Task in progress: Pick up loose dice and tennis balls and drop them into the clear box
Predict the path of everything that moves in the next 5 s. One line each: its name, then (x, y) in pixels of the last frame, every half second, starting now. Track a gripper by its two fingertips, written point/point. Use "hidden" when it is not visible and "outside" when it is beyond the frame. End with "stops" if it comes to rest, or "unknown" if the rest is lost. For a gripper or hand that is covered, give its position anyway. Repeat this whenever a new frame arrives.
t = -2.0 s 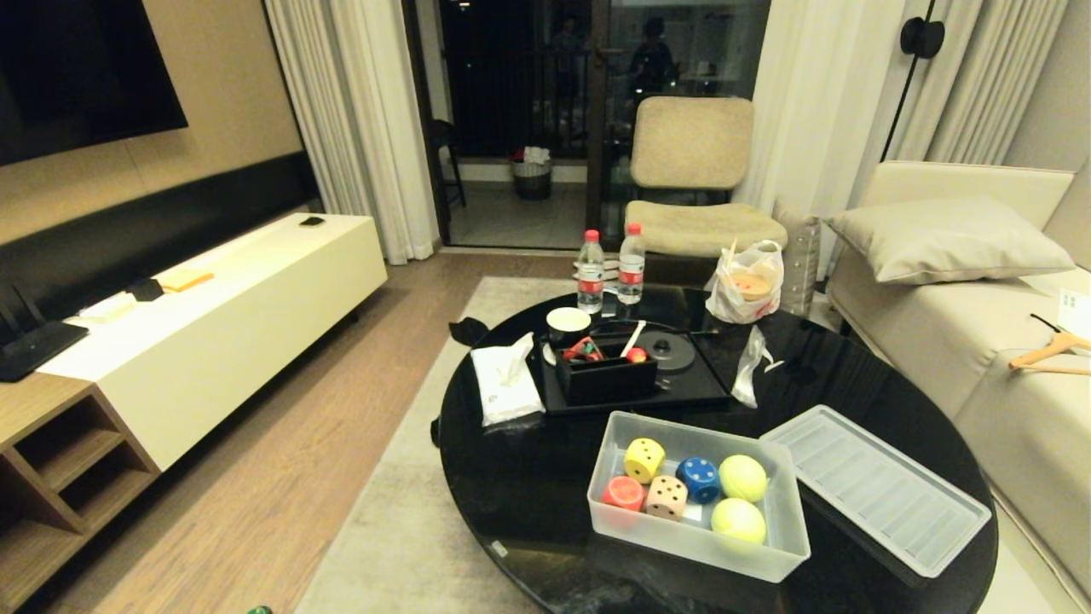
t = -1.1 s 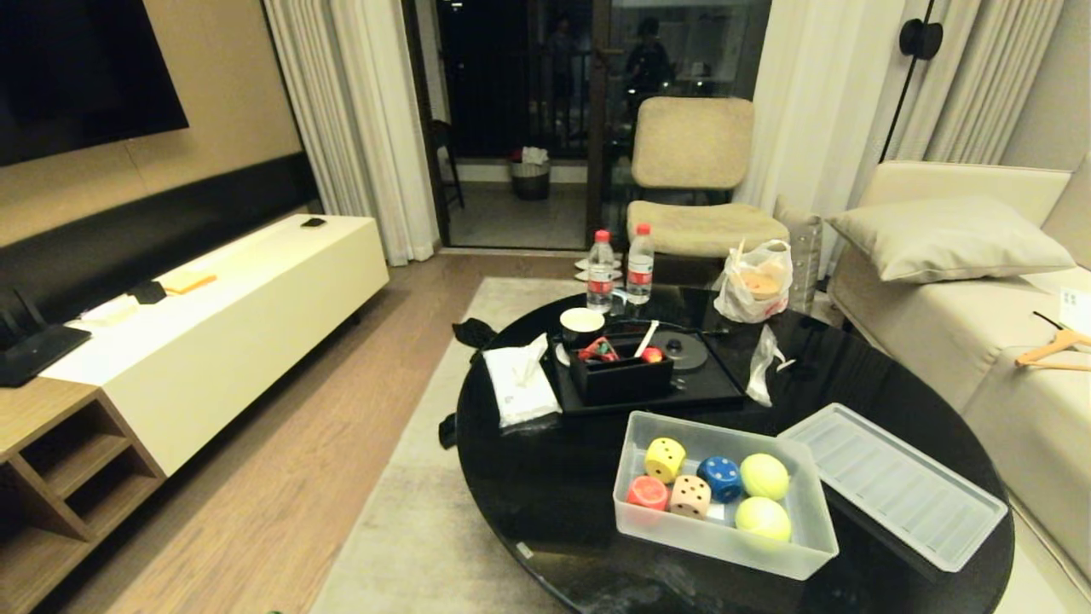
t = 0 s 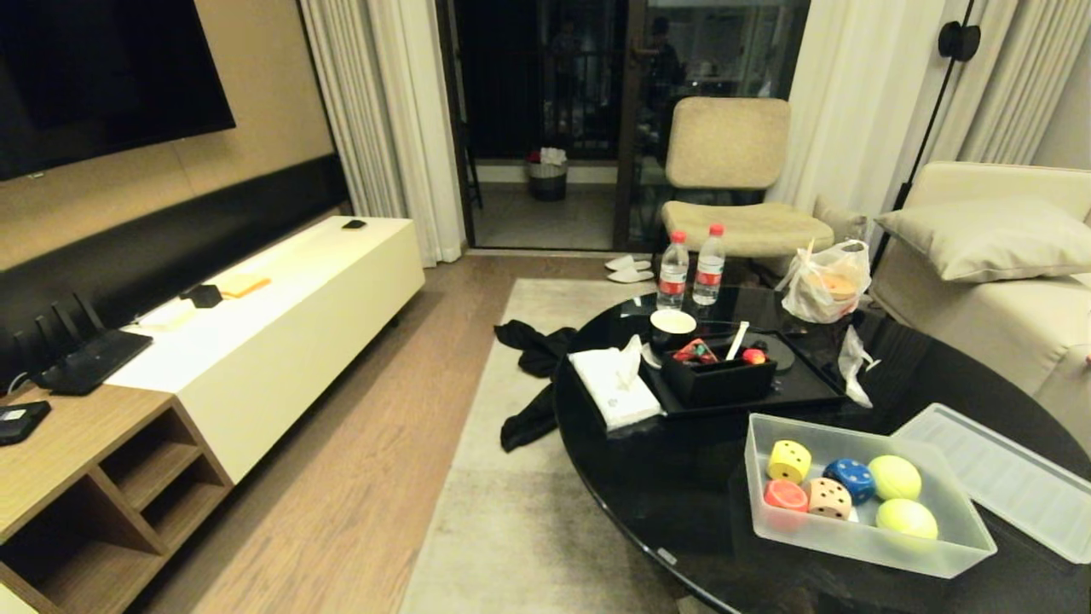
green die: hidden hidden hidden hidden hidden (479, 578) (485, 539) (488, 524) (487, 515) (486, 489) (484, 462)

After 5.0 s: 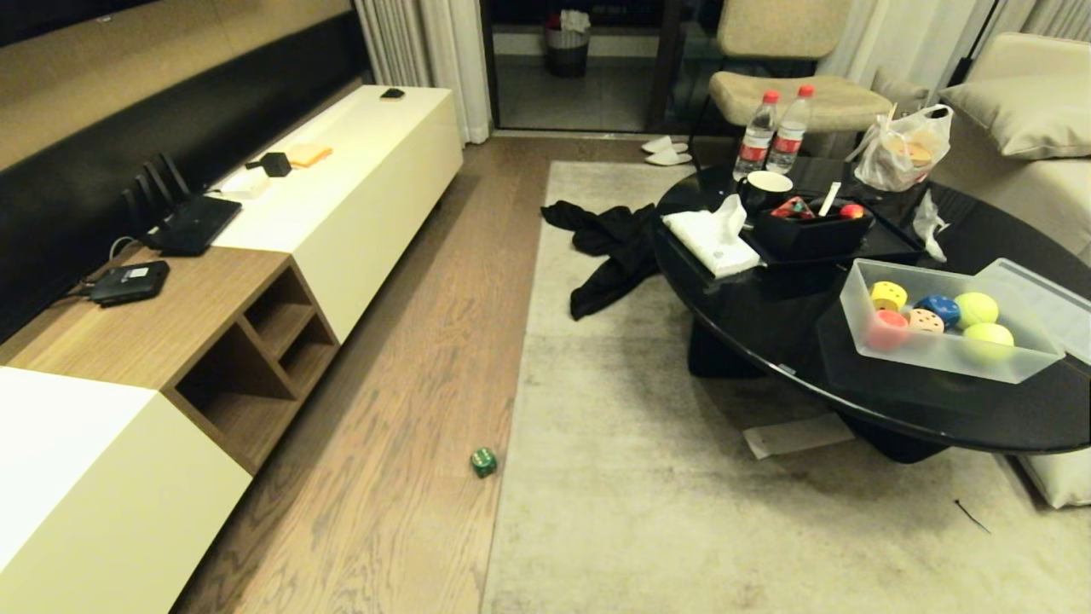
green die: (484, 462) (481, 436) (478, 409) (474, 383) (468, 357) (462, 331) (452, 302) (442, 274) (428, 245) (412, 216) (406, 205)

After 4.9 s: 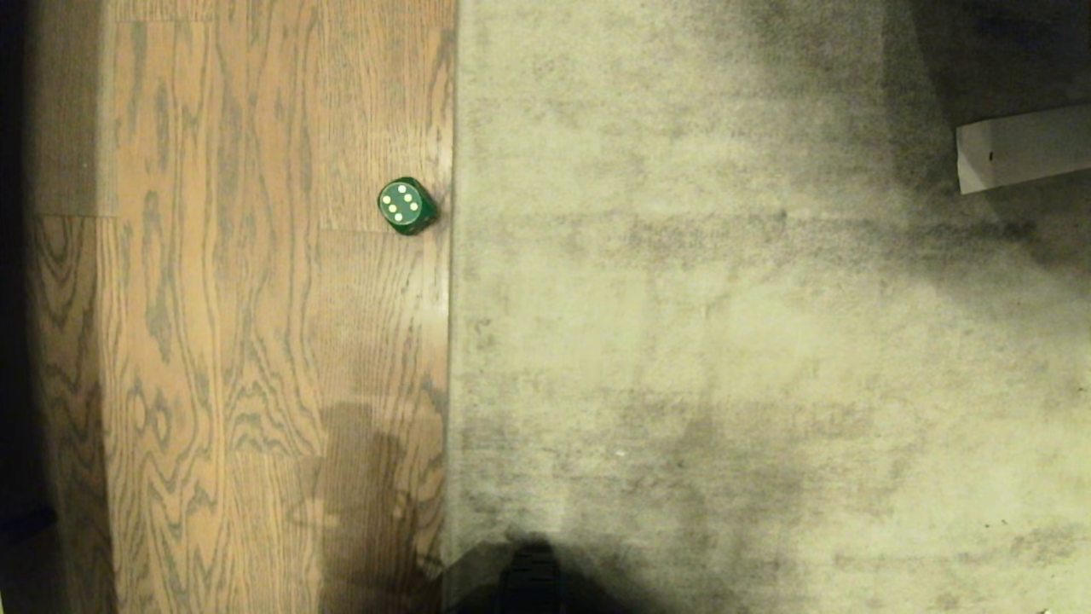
robot's left gripper: outside outside (196, 328)/(198, 328) (345, 301)/(347, 301) (356, 286)/(390, 278) (348, 274)/(419, 252) (374, 251)/(457, 219) (394, 235)/(478, 201) (411, 213)/(493, 178) (422, 204)/(503, 173) (419, 196)/(499, 168)

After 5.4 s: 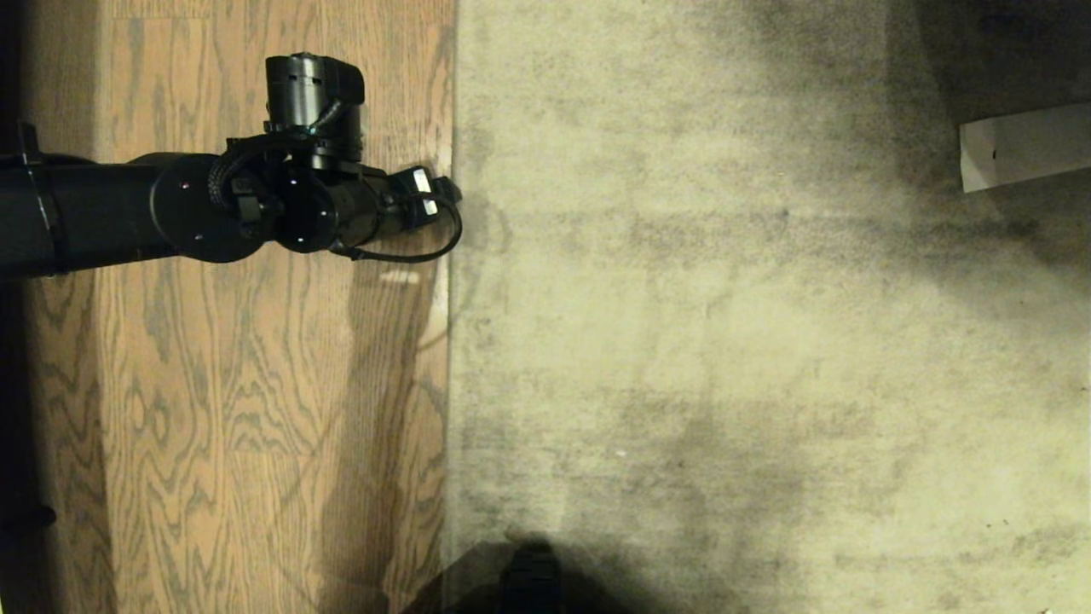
green die: (406, 205) (406, 205) (406, 205) (405, 206) (402, 210) (397, 205) (385, 191) (356, 172) (274, 124) (184, 112) (95, 117)
robot's left gripper: (413, 184)/(494, 158) (405, 176)/(487, 152) (397, 166)/(479, 144) (397, 167)/(478, 145) (411, 164)/(453, 153) (408, 157)/(450, 146) (397, 140)/(441, 128) (376, 115)/(421, 104) (300, 61)/(352, 48) (170, 26)/(229, 12) outside

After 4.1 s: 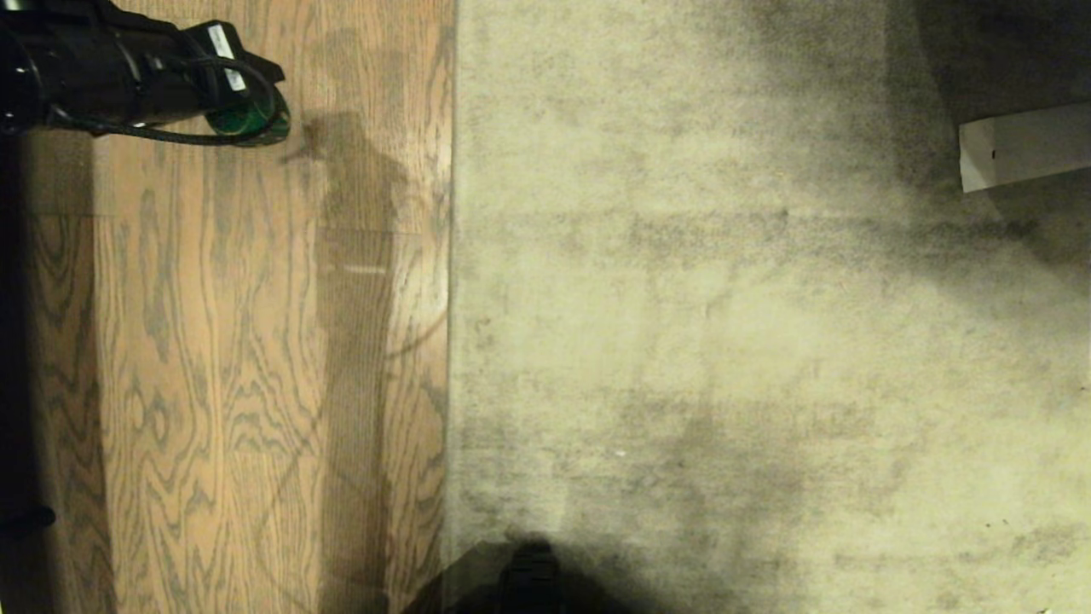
green die: (249, 109) (160, 113) (71, 118) (0, 149) (0, 289) (0, 429) hidden hidden hidden hidden hidden
robot's left gripper: (265, 41)/(319, 28) (130, 16)/(192, 2) outside outside/(16, 7) outside/(6, 126) outside/(41, 328) outside/(45, 502) outside/(47, 607) outside outside outside

